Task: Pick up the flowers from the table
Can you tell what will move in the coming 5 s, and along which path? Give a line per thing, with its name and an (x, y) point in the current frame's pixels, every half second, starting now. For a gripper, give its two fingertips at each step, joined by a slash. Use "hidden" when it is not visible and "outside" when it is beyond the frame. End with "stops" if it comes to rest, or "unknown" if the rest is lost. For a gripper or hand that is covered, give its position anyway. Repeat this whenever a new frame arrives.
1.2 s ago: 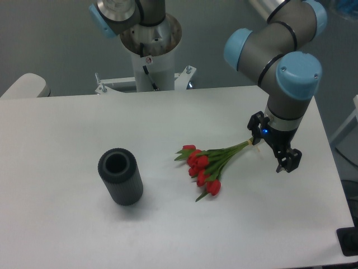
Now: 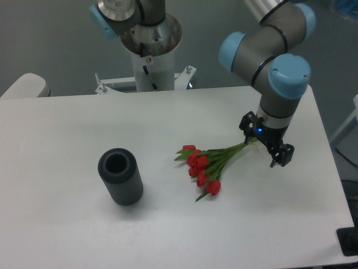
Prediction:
bouquet of red tulips: (216, 160) (216, 160) (216, 160) (216, 160) (216, 160) (216, 160) (218, 164) (222, 171) (222, 182) (219, 197) (218, 207)
gripper: (272, 164)/(248, 142) (269, 161)/(246, 142) (260, 156)/(239, 137) (248, 154)/(228, 134) (246, 155)/(226, 137) (242, 156)/(225, 141) (238, 153)/(233, 148) (243, 153)/(238, 149) (247, 172)/(241, 167) (244, 184)/(237, 179) (235, 196)/(227, 192)

